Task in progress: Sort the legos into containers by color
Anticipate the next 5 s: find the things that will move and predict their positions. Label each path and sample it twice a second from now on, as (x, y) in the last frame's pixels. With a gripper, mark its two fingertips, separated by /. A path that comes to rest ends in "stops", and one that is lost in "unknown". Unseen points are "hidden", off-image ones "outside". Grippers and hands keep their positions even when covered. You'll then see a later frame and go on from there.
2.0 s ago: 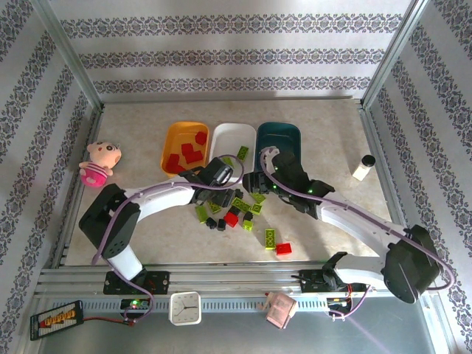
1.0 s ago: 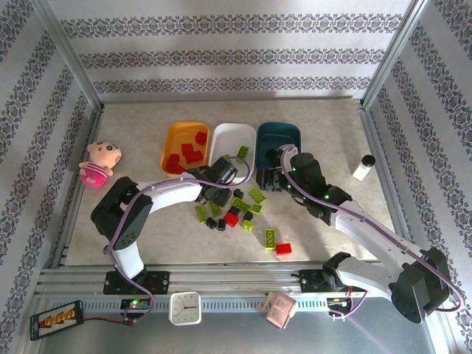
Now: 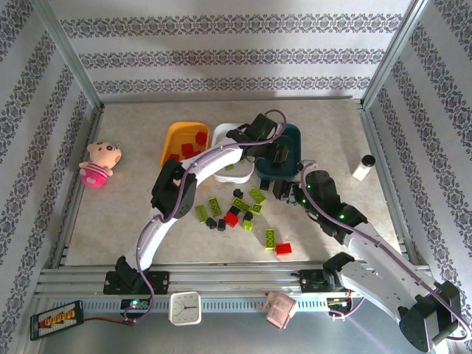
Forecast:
small black lego brick: (265, 184) (265, 184) hidden hidden hidden hidden hidden hidden hidden (261, 164) (261, 164)
robot's left gripper: (268, 151)/(282, 155) (255, 144)/(278, 149) (210, 186)/(232, 190) (193, 197)/(214, 200) (191, 199)/(211, 201) (188, 199)/(210, 201) (187, 198)/(208, 200) (182, 199)/(204, 200) (179, 201)/(201, 200) (181, 211)/(202, 211) (181, 211)/(201, 210)
robot's right gripper: (276, 182)/(294, 183) (273, 185)/(290, 185) (257, 195)/(274, 195) (260, 189)/(276, 191) (259, 182)/(272, 184) (268, 187)/(274, 188) (275, 159)/(281, 160) (273, 149)/(283, 151) (251, 150)/(268, 152) (241, 200)/(258, 194) (244, 234)/(260, 227)

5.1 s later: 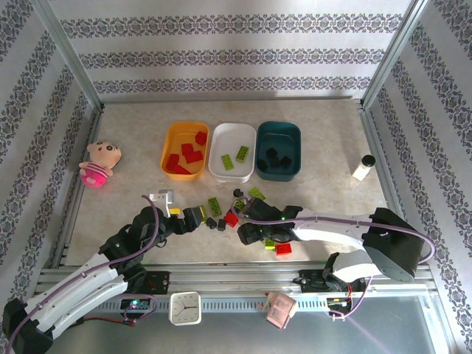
robot's left gripper: (181, 211)/(201, 210) (180, 210)/(201, 210) (180, 211)/(200, 210) (179, 211)/(200, 211) (178, 213)/(199, 212) (178, 212)/(199, 212) (174, 209)/(197, 209) (176, 210)/(198, 211) (188, 213)/(204, 214) (192, 211)/(207, 210) (192, 211)/(202, 211)
robot's right gripper: (244, 234)/(260, 227) (244, 231)/(257, 225) (246, 227)/(252, 223) (240, 223)/(254, 217) (239, 224)/(251, 220) (240, 221)/(247, 218) (236, 164)/(244, 163) (224, 157)/(238, 154) (233, 166)/(249, 163) (242, 172)/(258, 169) (248, 175)/(264, 172)

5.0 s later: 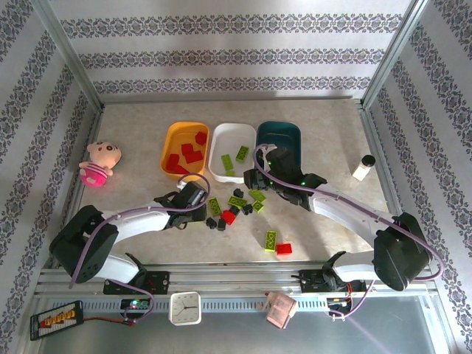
long green lego brick: (199, 214) hidden hidden (233, 153) (233, 153) (233, 153) hidden hidden hidden hidden (233, 153)
long green lego brick: (271, 240) (271, 240) (271, 240) (271, 240) (271, 240) (271, 240) (260, 217) (242, 178) (225, 163) (219, 163) (219, 163)
robot's left gripper: (193, 211)/(202, 211) (195, 207)/(202, 207) (228, 151)/(235, 151) (228, 143)/(245, 144) (223, 158)/(247, 161) (195, 189)/(219, 191) (187, 193)/(211, 194) (180, 201)/(204, 202) (178, 205)/(201, 205) (186, 210)/(209, 212) (190, 206)/(212, 209)
robot's right gripper: (248, 175)/(264, 172) (251, 175)/(267, 173) (261, 187)/(277, 185) (262, 211)/(278, 209) (268, 231)/(284, 228) (263, 235)/(277, 233) (263, 231)/(269, 230) (236, 169)/(243, 167) (222, 154)/(232, 152) (226, 152)/(244, 149) (264, 207)/(282, 204)

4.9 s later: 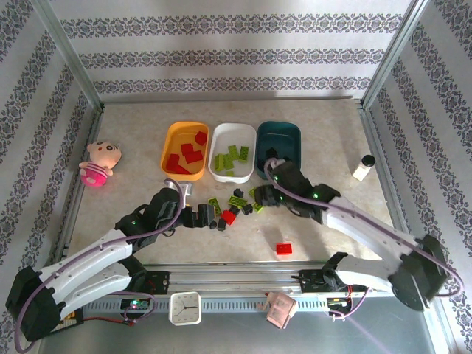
red lego brick: (283, 249) (283, 249) (282, 250) hidden hidden hidden hidden (184, 168) (184, 168) hidden hidden
robot's left gripper: (190, 207)/(213, 210) (188, 208)/(211, 211) (186, 209)/(208, 212) (184, 208)/(206, 211) (169, 207)/(192, 208) (167, 211)/(191, 212) (176, 217)/(198, 219) (200, 218)/(217, 223) (200, 221)/(215, 224) (207, 218)/(213, 220) (256, 169)/(262, 170)
robot's right gripper: (258, 193)/(276, 190) (271, 244)/(290, 240) (273, 253)/(292, 249) (276, 251)/(287, 248) (217, 178)/(227, 176) (182, 148)/(192, 145) (187, 151)/(203, 147) (221, 166)/(236, 163) (231, 168)/(247, 165) (240, 174)/(255, 172) (271, 183)/(287, 183)

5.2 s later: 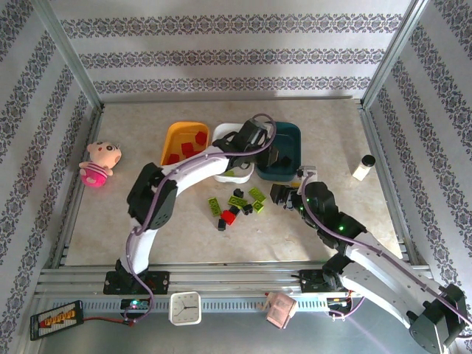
robot's left gripper: (266, 154)/(273, 155) (273, 151)/(286, 153) (255, 152)/(274, 155) (209, 189)/(230, 193) (180, 208)/(201, 209) (174, 211)/(196, 211) (170, 212)/(192, 213) (167, 213)/(190, 213) (167, 213)/(189, 213) (170, 213)/(192, 213) (177, 212)/(199, 213)
robot's right gripper: (274, 185)/(291, 185) (275, 188)/(292, 189) (270, 192)/(287, 192) (250, 208)/(267, 204) (230, 226)/(245, 218) (209, 230)/(223, 219) (203, 242)/(214, 230) (209, 241)/(221, 228) (207, 239)/(213, 232) (242, 174)/(249, 172) (279, 151)/(290, 153)

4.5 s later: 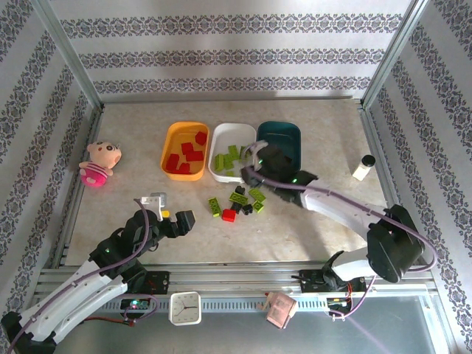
red lego brick: (229, 215) (229, 215) (229, 215) hidden hidden hidden hidden (183, 158) stops
robot's left gripper: (170, 213)/(192, 213) (177, 212)/(199, 213) (208, 217)/(226, 222) (220, 212)/(236, 219) (227, 216)/(236, 220) (191, 168)/(202, 167) (173, 149)/(186, 145) (169, 142)/(192, 135) (159, 187)/(178, 181) (158, 200)/(176, 192) (158, 202)/(177, 194)
robot's right gripper: (243, 173)/(250, 170) (279, 151)/(290, 153) (271, 149)/(289, 151) (274, 160)/(292, 163) (277, 160)/(295, 163) (278, 171)/(296, 173) (274, 181)/(292, 183) (248, 199)/(265, 194) (208, 200)/(222, 191) (207, 202)/(216, 195) (206, 204)/(211, 200)

